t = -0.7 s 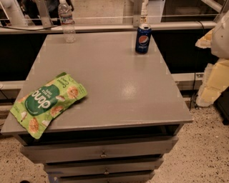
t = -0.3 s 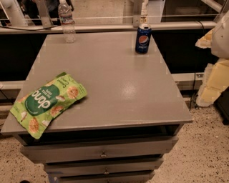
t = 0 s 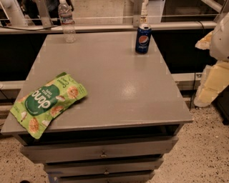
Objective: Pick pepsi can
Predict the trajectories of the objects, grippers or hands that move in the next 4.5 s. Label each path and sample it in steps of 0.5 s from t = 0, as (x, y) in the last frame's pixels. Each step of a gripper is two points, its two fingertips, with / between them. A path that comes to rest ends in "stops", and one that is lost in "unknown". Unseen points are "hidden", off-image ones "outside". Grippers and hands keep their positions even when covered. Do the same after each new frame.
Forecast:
blue Pepsi can: (143, 39) (143, 39) (143, 39) (143, 39) (143, 39) (143, 39) (143, 39) (142, 38) (140, 34) (138, 31)
robot gripper with yellow fingers: (199, 104)/(196, 46) (186, 102)/(192, 52) (171, 90)/(186, 51) (156, 72)/(177, 45) (149, 55)/(171, 38) (142, 46)/(164, 33) (135, 43)/(155, 32) (130, 41)/(147, 32) (128, 36)/(140, 29) (127, 33)/(135, 28)

